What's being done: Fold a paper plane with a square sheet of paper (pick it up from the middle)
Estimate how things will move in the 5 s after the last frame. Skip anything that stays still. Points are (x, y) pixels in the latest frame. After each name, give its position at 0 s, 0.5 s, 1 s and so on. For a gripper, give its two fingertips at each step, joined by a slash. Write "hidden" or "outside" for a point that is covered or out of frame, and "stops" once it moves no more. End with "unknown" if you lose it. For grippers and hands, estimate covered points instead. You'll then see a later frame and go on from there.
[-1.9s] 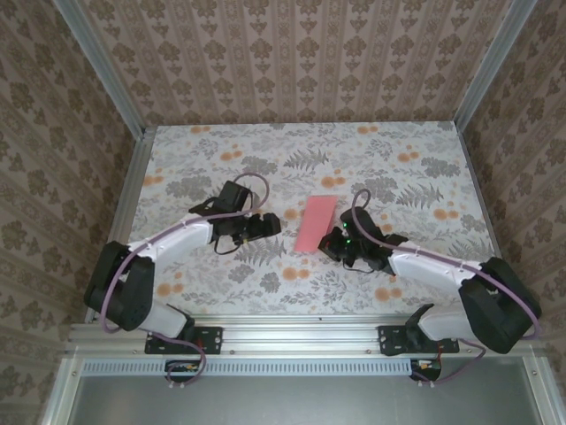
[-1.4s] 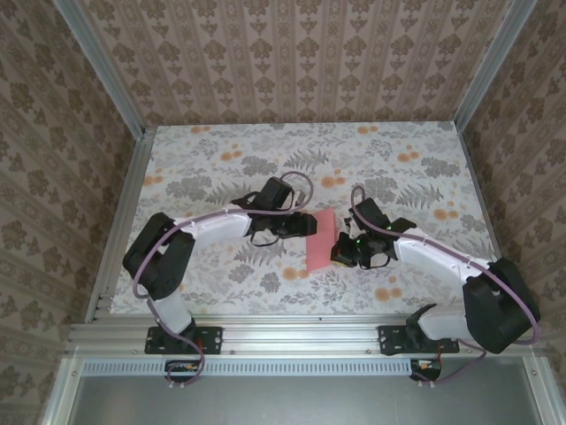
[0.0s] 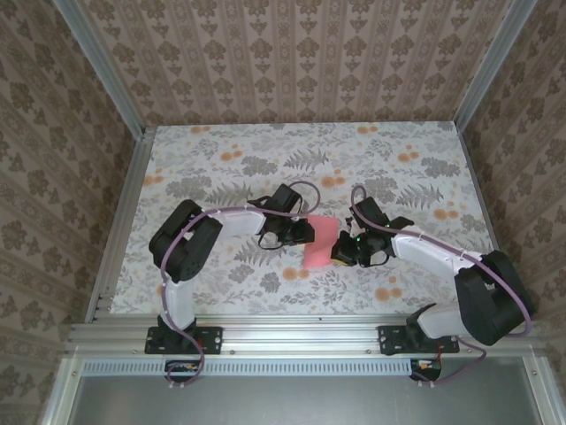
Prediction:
pink paper sheet: (321, 241) (319, 242) (316, 243) (314, 241) (312, 238) (310, 236) stops
robot's left gripper: (307, 242)/(312, 241) (311, 242)/(316, 241) (310, 251)/(312, 251) (306, 246)/(309, 245) (293, 230)/(297, 228) stops
robot's right gripper: (331, 260)/(332, 260) (337, 263)/(337, 263) (333, 257)/(334, 258) (324, 256)/(325, 256) (327, 257)/(328, 257) (320, 251)/(321, 251) (305, 244)/(306, 245) stops

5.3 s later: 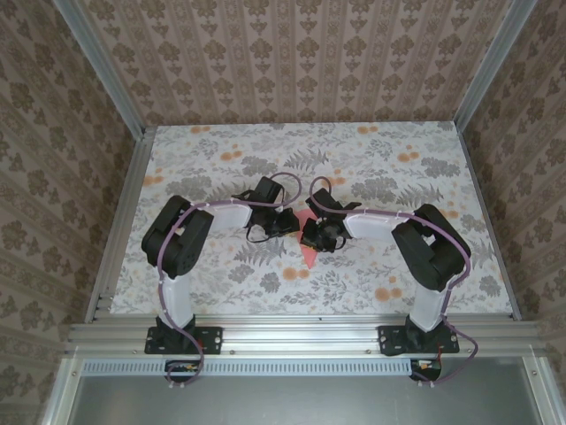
robot's left gripper: (295, 232)/(298, 231) (295, 232)/(298, 231) (286, 232)/(289, 231) (279, 236)/(282, 235) (281, 238)/(284, 236) (296, 237)/(299, 236) (298, 241)/(298, 241) stops

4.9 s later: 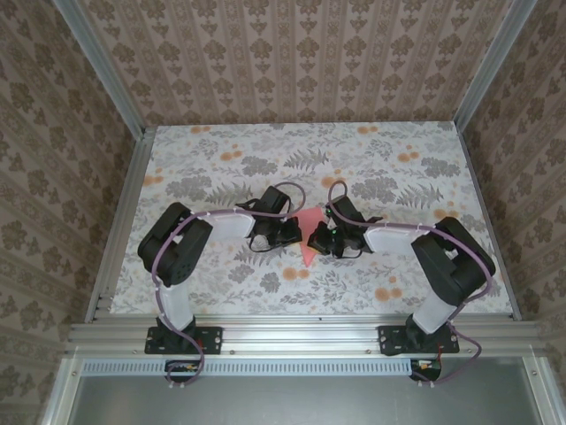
robot's left gripper: (299, 242)/(299, 242) (299, 242)/(299, 242) (299, 242)/(300, 242) (299, 242)/(300, 242) (300, 242)/(300, 242) (300, 242)/(300, 242) (300, 242)/(300, 242) (300, 238)/(305, 236) (305, 249)/(306, 249) (306, 256)/(306, 256) (305, 256)/(305, 256)
robot's right gripper: (308, 247)/(308, 247) (308, 260)/(308, 260) (302, 259)/(303, 260) (304, 263)/(304, 264) (304, 268)/(305, 268) (311, 245)/(313, 246) stops

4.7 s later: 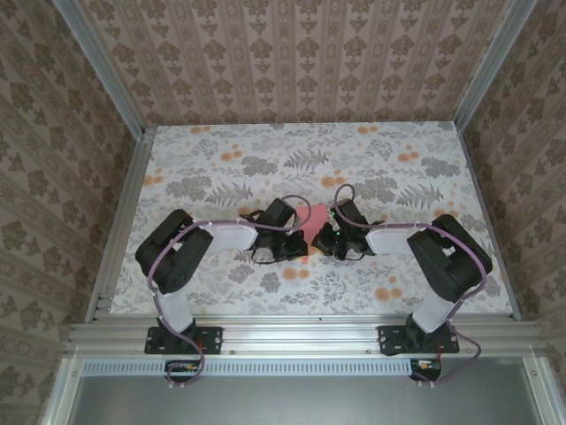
robot's left gripper: (306, 256)/(306, 256) (305, 256)/(305, 256) (306, 256)/(306, 256) (305, 256)/(306, 256) (305, 256)/(305, 256) (305, 256)/(305, 256) (304, 257)/(304, 257) (303, 257)/(303, 257) (287, 253)/(291, 253) (285, 241)/(293, 240) (285, 240)/(290, 239)
robot's right gripper: (314, 247)/(314, 247) (317, 246)/(317, 246) (325, 232)/(326, 232) (320, 239)/(321, 240) (320, 236)/(322, 237) (334, 224)/(335, 225) (317, 239)/(319, 240) (321, 235)/(322, 236) (330, 222)/(339, 227) (323, 228)/(335, 237) (318, 231)/(328, 240)

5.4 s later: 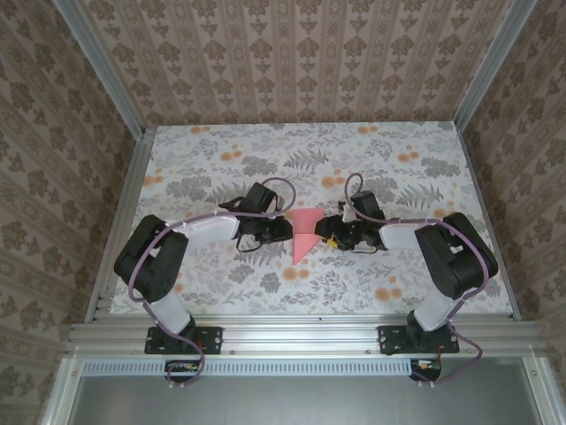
pink paper sheet: (307, 231) (307, 230) (306, 230) (307, 231) (315, 237) (320, 239) (323, 240) stops
robot's left gripper: (285, 238)/(290, 237) (283, 239)/(289, 238) (285, 238)/(291, 236) (283, 238)/(290, 237) (293, 248)/(301, 248) (307, 258)/(315, 262) (309, 258)/(318, 264) stops
robot's right gripper: (313, 234)/(323, 241) (306, 234)/(314, 240) (301, 238)/(308, 242) (306, 242)/(307, 243) (315, 250)/(315, 251) (321, 253)/(322, 253) stops

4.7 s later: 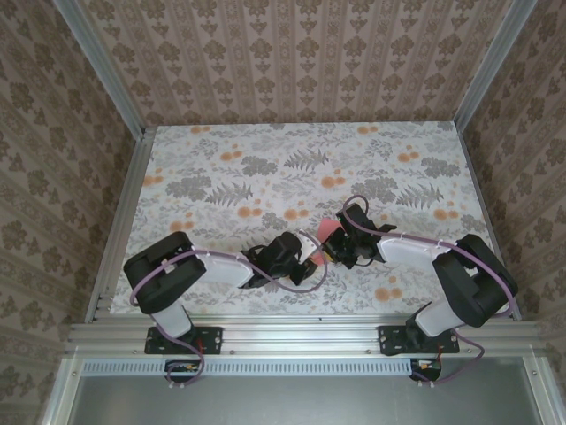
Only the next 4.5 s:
pink paper sheet: (325, 242) (325, 242) (317, 236) (312, 233) (309, 231) stops
robot's left gripper: (310, 261)/(314, 265) (312, 262)/(313, 263) (304, 260)/(304, 260) (299, 256)/(299, 256) (298, 255)/(298, 255) (297, 254)/(297, 254) (297, 252)/(302, 254) (299, 244)/(306, 246) stops
robot's right gripper: (324, 254)/(324, 254) (322, 251)/(326, 256) (328, 231)/(338, 243) (321, 242)/(326, 245) (316, 236)/(316, 236) (315, 237)/(320, 239) stops

